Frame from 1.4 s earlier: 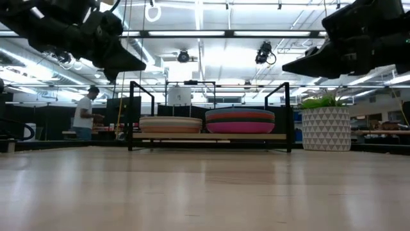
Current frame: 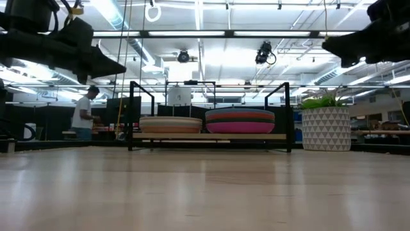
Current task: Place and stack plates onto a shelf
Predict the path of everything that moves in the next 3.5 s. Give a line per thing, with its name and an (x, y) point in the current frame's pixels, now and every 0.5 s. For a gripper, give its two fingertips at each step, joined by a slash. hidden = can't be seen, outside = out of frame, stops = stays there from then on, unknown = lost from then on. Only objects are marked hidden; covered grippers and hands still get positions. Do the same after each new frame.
robot's left gripper: (126, 69)/(126, 69) (121, 44)/(121, 44) stops
robot's right gripper: (326, 42)/(323, 44) (326, 33)/(323, 37) stops

